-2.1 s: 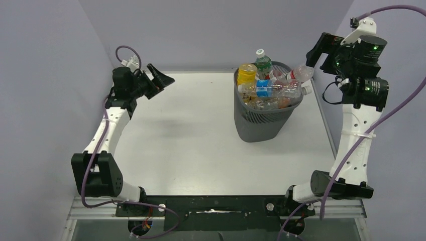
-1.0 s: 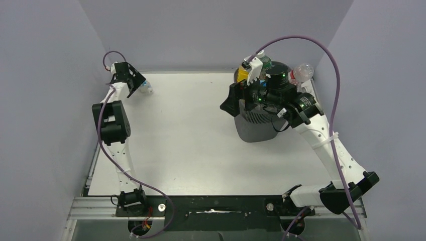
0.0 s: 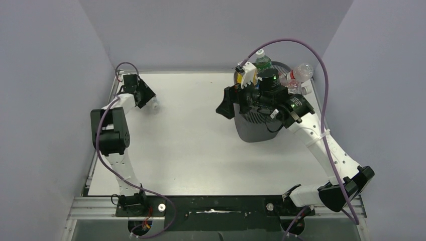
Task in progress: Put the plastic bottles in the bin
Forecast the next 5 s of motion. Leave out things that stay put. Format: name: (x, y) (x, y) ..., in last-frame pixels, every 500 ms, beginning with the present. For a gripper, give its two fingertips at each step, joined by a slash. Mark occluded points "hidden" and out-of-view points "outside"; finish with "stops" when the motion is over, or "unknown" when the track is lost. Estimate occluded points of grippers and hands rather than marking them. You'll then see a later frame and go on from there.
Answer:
clear bottle with pale blue-white label: (148, 99) (195, 75) (216, 90) (220, 92) (224, 93) (237, 85) (289, 52) (294, 56) (289, 62) (284, 67) (283, 69)
robot's left gripper: (149, 101)/(155, 96) (193, 86)/(200, 89) (213, 101)/(218, 106) (216, 102)/(221, 107) (219, 104)/(224, 110) (219, 93)/(228, 102) (195, 76)/(206, 84) (185, 78)/(196, 84) stops
robot's right gripper: (216, 110)/(231, 101) (218, 87)/(233, 82) (224, 72)/(236, 68) (225, 71)/(237, 68) (221, 71)/(233, 70) (237, 58)/(247, 56) (302, 24)/(318, 25) (308, 30)/(323, 34) (289, 39)/(305, 40) (289, 42)/(304, 42) (284, 50)/(302, 50)

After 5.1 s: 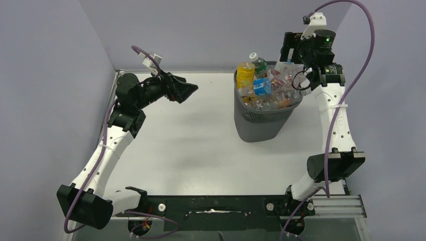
clear bottle with pale blue-white label: (282, 70) (278, 58) (279, 58) (279, 58) (279, 58) (274, 56) (261, 52) (253, 51) stops
gray mesh bin: (266, 104) (266, 104) (266, 104) (266, 104) (266, 104) (260, 102) (243, 97) (230, 94) stops
yellow bottle: (245, 77) (245, 77) (245, 77) (245, 77) (245, 77) (239, 75) (225, 68) (216, 62) stops
green-label bottle: (261, 67) (261, 67) (261, 67) (261, 67) (261, 67) (255, 65) (242, 59) (234, 55) stops
clear bottle with bright blue label: (264, 86) (264, 86) (264, 86) (264, 86) (264, 86) (257, 83) (239, 76) (226, 71) stops
clear bottle with red label: (288, 79) (289, 79) (290, 78) (291, 78) (291, 78) (285, 76) (268, 72) (255, 73) stops
unlabelled clear bottle with white cap: (282, 98) (282, 98) (282, 98) (282, 98) (282, 98) (275, 96) (253, 91) (236, 88) stops
robot's left gripper: (186, 79)/(197, 85) (186, 80)/(197, 86) (185, 79)/(196, 85) (185, 80)/(196, 86) (183, 86)/(194, 92) (182, 94)/(194, 98) (182, 97)/(194, 100) (180, 97)/(193, 100) (179, 102)/(192, 104) (173, 106)/(187, 107) (154, 113)/(170, 111)
robot's right gripper: (283, 50)/(303, 49) (287, 47)/(308, 48) (295, 44)/(316, 48) (331, 69)/(351, 82) (314, 109)/(329, 124) (283, 117)/(296, 129) (267, 116)/(279, 127) (253, 106)/(267, 114) (258, 109)/(273, 117) (259, 117)/(275, 123) (287, 107)/(305, 114)

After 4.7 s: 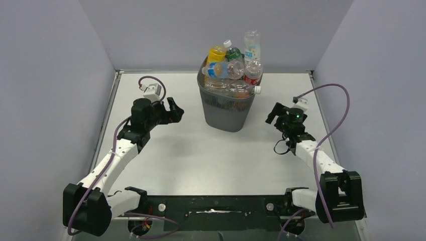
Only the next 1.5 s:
robot's left gripper: (167, 111)/(182, 111) (139, 120)/(154, 116) (135, 125)/(150, 121) (137, 126)/(152, 123)
robot's right gripper: (271, 115)/(287, 122) (295, 107)/(313, 114) (294, 117)/(312, 123) (290, 125)/(308, 130)

